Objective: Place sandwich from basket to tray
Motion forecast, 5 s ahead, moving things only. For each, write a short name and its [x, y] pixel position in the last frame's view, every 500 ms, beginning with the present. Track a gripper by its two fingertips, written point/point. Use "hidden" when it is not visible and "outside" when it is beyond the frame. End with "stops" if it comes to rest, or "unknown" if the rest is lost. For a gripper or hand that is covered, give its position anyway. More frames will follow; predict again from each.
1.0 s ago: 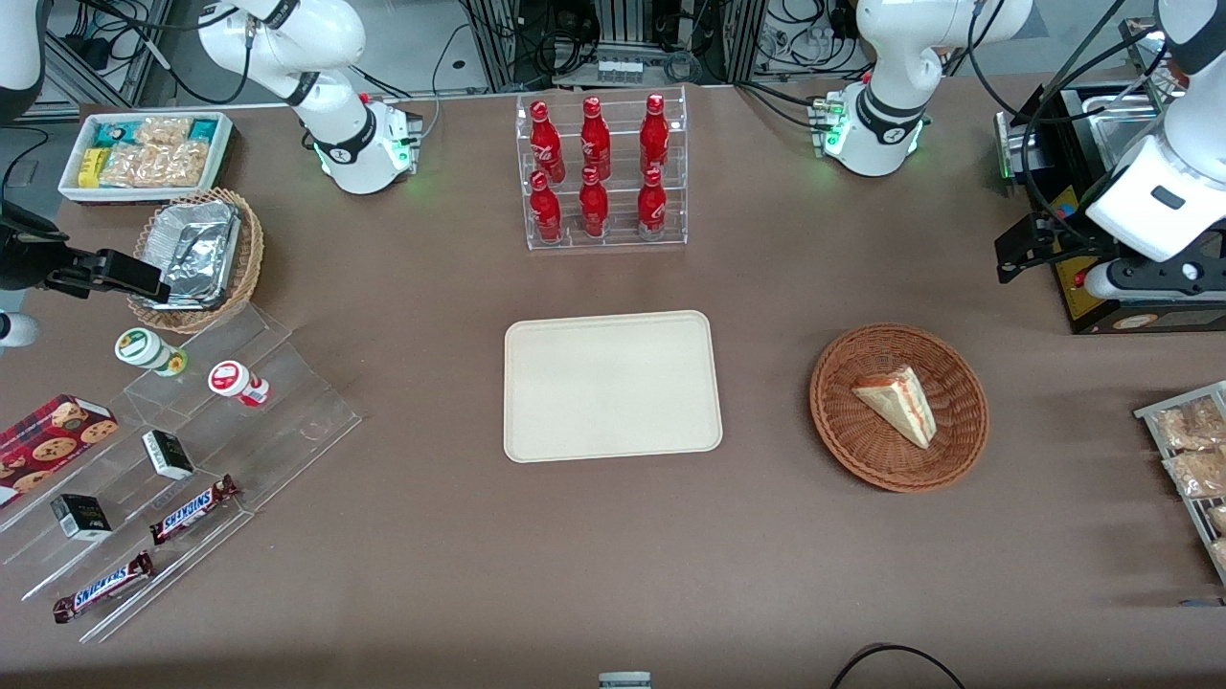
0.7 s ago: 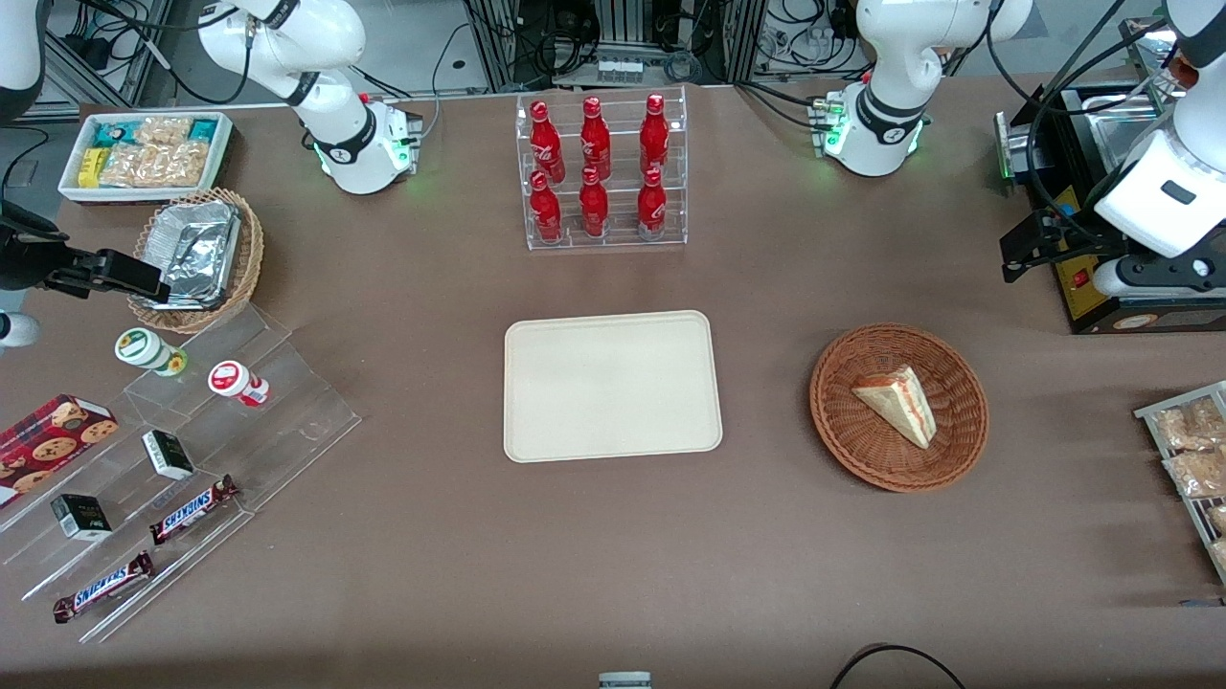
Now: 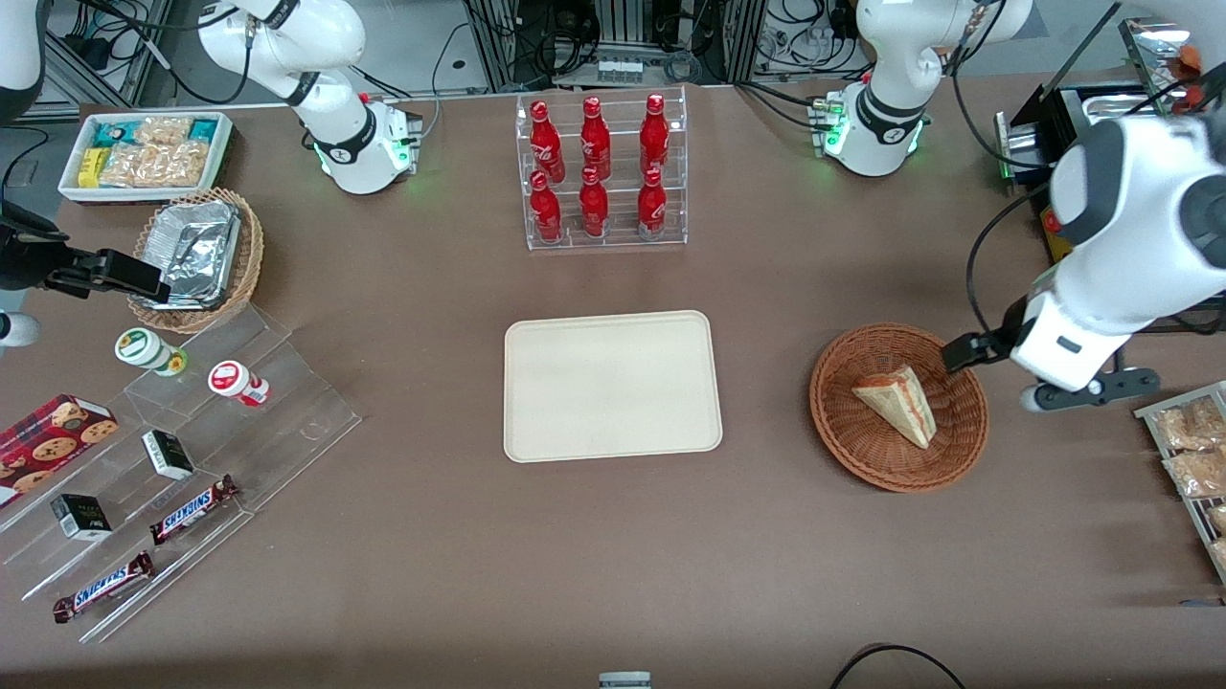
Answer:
triangular sandwich: [900, 404] [900, 404] [900, 404] [900, 404] [900, 404] [901, 408] [908, 419] [863, 424] [750, 407] [637, 390] [609, 380]
gripper: [952, 368]/[1017, 355] [922, 393]/[967, 364] [909, 392]/[948, 360] [888, 399]/[924, 367] [881, 400]/[916, 368] [885, 396]/[904, 379] [904, 404]/[913, 396] [851, 396]/[860, 391] [697, 370]/[706, 368] [636, 360]/[644, 360] [609, 356]/[617, 357]

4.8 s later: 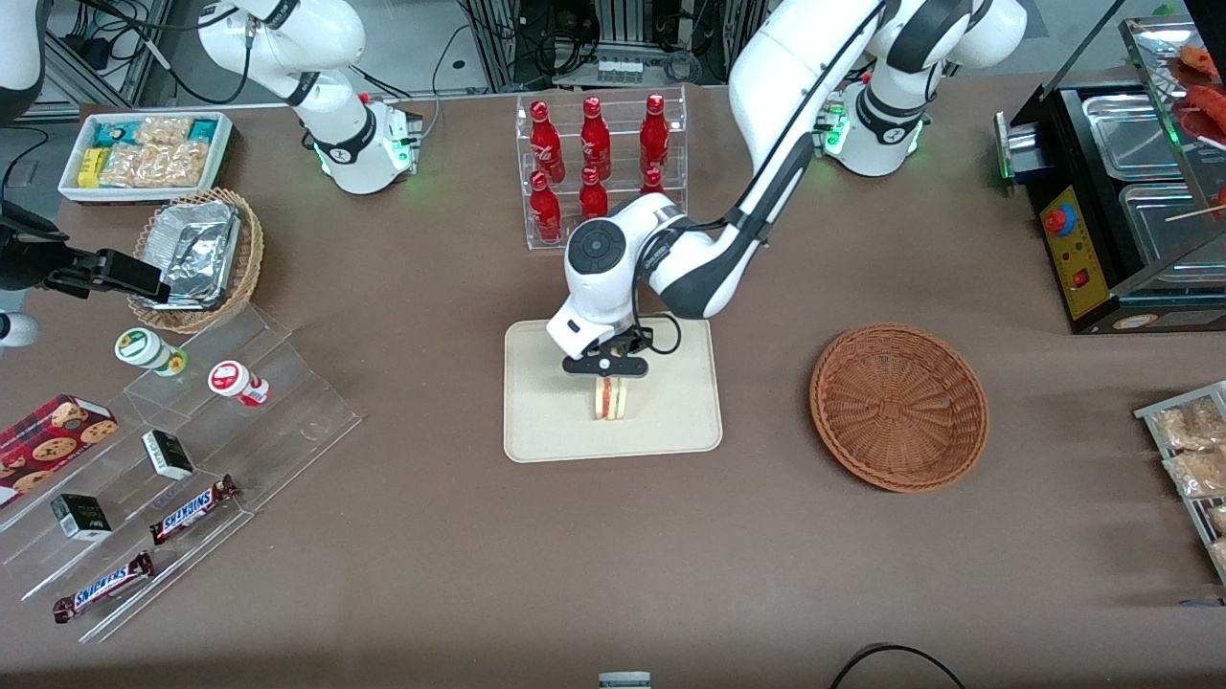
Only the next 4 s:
gripper: [612, 357]/[620, 357] [608, 357]/[617, 357] [594, 356]/[630, 355] [575, 365]/[628, 361] [654, 375]/[715, 359] [791, 367]/[858, 350] [928, 327]/[1003, 321] [1012, 320]/[1089, 313] [1014, 308]/[1095, 310]

